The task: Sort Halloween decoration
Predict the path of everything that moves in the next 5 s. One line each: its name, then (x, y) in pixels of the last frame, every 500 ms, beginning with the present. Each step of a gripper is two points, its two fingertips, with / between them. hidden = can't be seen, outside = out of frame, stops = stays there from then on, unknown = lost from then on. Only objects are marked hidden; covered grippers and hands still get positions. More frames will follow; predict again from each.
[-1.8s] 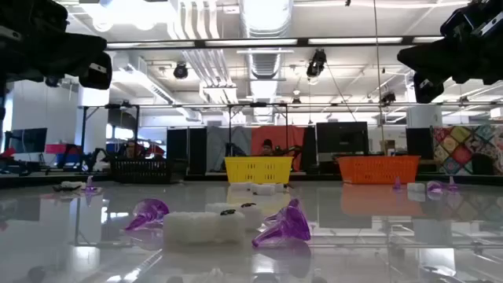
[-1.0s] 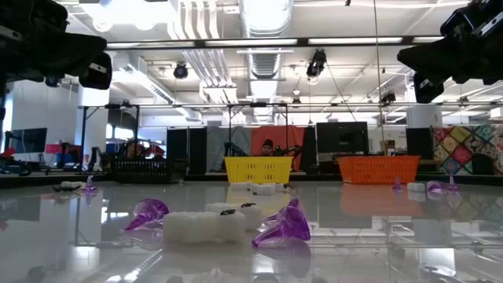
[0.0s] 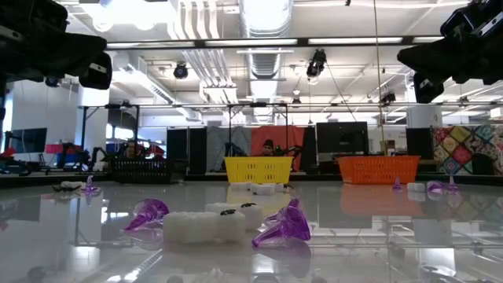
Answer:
robot's left gripper: (103, 46)/(103, 46) (103, 46)/(103, 46) (103, 46)/(103, 46) (103, 46)/(103, 46) (103, 46)/(103, 46) (104, 46)/(104, 46) (104, 35)/(104, 35) (107, 33)/(107, 33) (113, 30)/(113, 30) (114, 22)/(114, 22) (135, 44)/(135, 44)

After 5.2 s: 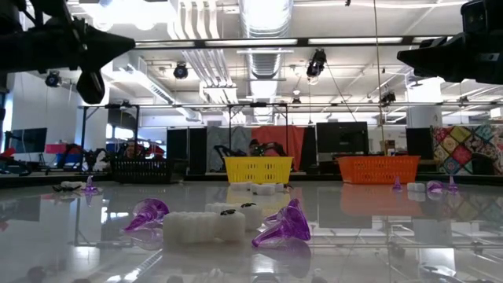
robot's left gripper: (136, 44)/(136, 44) (136, 45)/(136, 45) (137, 47)/(137, 47) (137, 47)/(137, 47) (133, 31)/(133, 31) outside (135, 22)/(135, 18) (118, 42)/(118, 40) (116, 57)/(116, 55) stops
robot's right gripper: (396, 70)/(395, 70) (395, 66)/(394, 67) (394, 78)/(393, 79) (390, 87)/(390, 87) (384, 43)/(384, 46) (369, 23)/(367, 36) (360, 26)/(360, 35) (382, 85)/(386, 93) (381, 125)/(392, 131) (388, 149)/(405, 154) (393, 166)/(410, 170)

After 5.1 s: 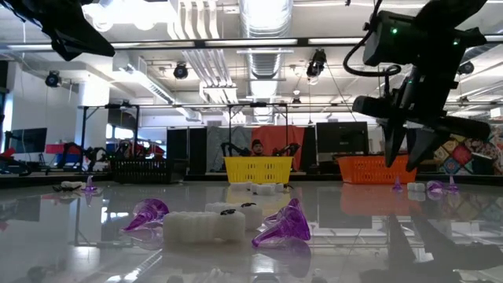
purple plastic witch hat: (397, 185) (397, 185) (398, 184) (400, 184) (400, 184) (397, 177) (378, 144) (377, 139) (380, 141) hidden hidden
robot's left gripper: (115, 56)/(114, 54) (115, 56)/(114, 54) (114, 56)/(114, 53) (114, 56)/(114, 53) (114, 56)/(114, 53) (114, 56)/(114, 53) (115, 57)/(115, 55) (117, 58)/(117, 56) (117, 58)/(117, 56) (117, 58)/(117, 56) (115, 82)/(115, 79)
robot's right gripper: (392, 168)/(409, 172) (394, 183)/(409, 185) (398, 185)/(406, 186) (399, 185)/(405, 186) (399, 185)/(405, 186) (402, 186)/(402, 186) (373, 141)/(373, 141) (380, 141)/(380, 141) (378, 141)/(382, 141) (372, 139)/(378, 139) (370, 138)/(377, 139)

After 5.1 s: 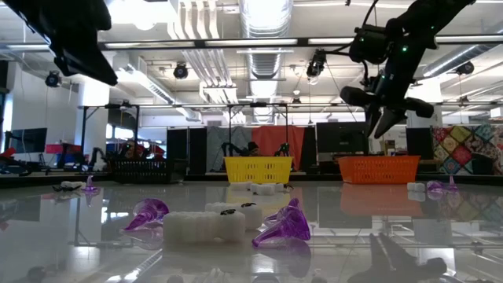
white plastic vampire teeth: (73, 186) (73, 186) (73, 186) (73, 186) (73, 186) (74, 186) (74, 185) (73, 184) (82, 179) (96, 178) (97, 186)
robot's left gripper: (116, 86)/(116, 84) (106, 116)/(106, 115) (91, 149)/(90, 149) (79, 161)/(78, 161) (75, 177)/(75, 178) (75, 190)/(74, 191) (74, 192)/(74, 192) (73, 191)/(73, 191) (81, 175)/(81, 175) (98, 164)/(98, 164) (100, 176)/(100, 176)

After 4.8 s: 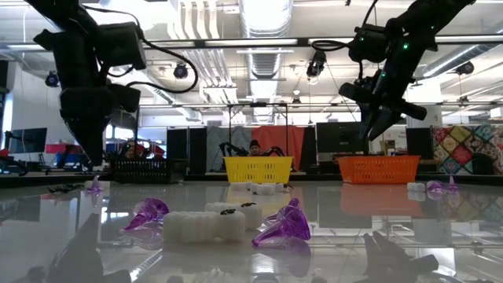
white plastic vampire teeth: (97, 186) (97, 186) (98, 184) (144, 147) (155, 138) (154, 151) hidden hidden hidden hidden hidden
robot's left gripper: (98, 167)/(98, 167) (98, 187)/(98, 188) (104, 186)/(104, 186) (153, 144)/(153, 144) (156, 136)/(156, 136) (154, 155)/(155, 155) (155, 154)/(157, 154) (153, 139)/(156, 138) (161, 112)/(164, 109) stops
robot's right gripper: (363, 140)/(370, 141) (363, 140)/(370, 141) (363, 140)/(370, 141) (363, 140)/(370, 141) (362, 140)/(369, 141) (362, 140)/(369, 141) (362, 140)/(369, 141) (350, 134)/(356, 137) (327, 120)/(330, 123) (301, 127)/(302, 129) (281, 147)/(282, 150)

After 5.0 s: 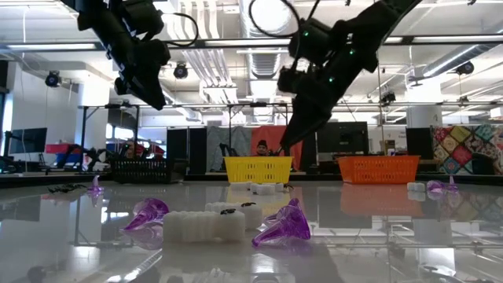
black plastic spider: (286, 186) (286, 186) (286, 186) (281, 184) (278, 168) (268, 146) (272, 149) hidden hidden hidden hidden
robot's left gripper: (161, 108)/(163, 105) (160, 108)/(163, 105) (160, 109)/(163, 106) (160, 109)/(163, 106) (160, 109)/(163, 106) (160, 109)/(162, 106) (160, 109)/(162, 106) (160, 109)/(162, 106) (158, 109)/(161, 106) (158, 93)/(159, 87) (150, 73)/(149, 64)
robot's right gripper: (281, 147)/(282, 150) (277, 177)/(278, 179) (283, 191)/(285, 191) (283, 191)/(283, 191) (280, 173)/(280, 173) (263, 140)/(263, 140) (275, 153)/(275, 153) (268, 154)/(268, 154) (265, 148)/(272, 151) (277, 135)/(284, 138) (286, 125)/(292, 131)

